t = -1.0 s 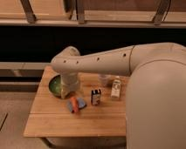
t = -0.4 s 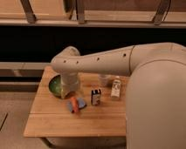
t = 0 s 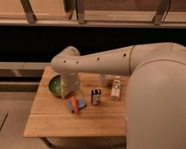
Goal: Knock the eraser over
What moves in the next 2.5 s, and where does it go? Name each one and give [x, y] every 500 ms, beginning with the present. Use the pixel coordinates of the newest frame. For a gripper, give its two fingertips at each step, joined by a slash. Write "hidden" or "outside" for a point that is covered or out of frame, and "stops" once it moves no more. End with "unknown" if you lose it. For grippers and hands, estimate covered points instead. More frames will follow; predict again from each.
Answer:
robot's right gripper: [65, 97]/[83, 95] [65, 97]/[83, 95] [71, 97]/[77, 96] [78, 99]/[79, 99] [90, 103]/[91, 103] [99, 97]/[101, 97]

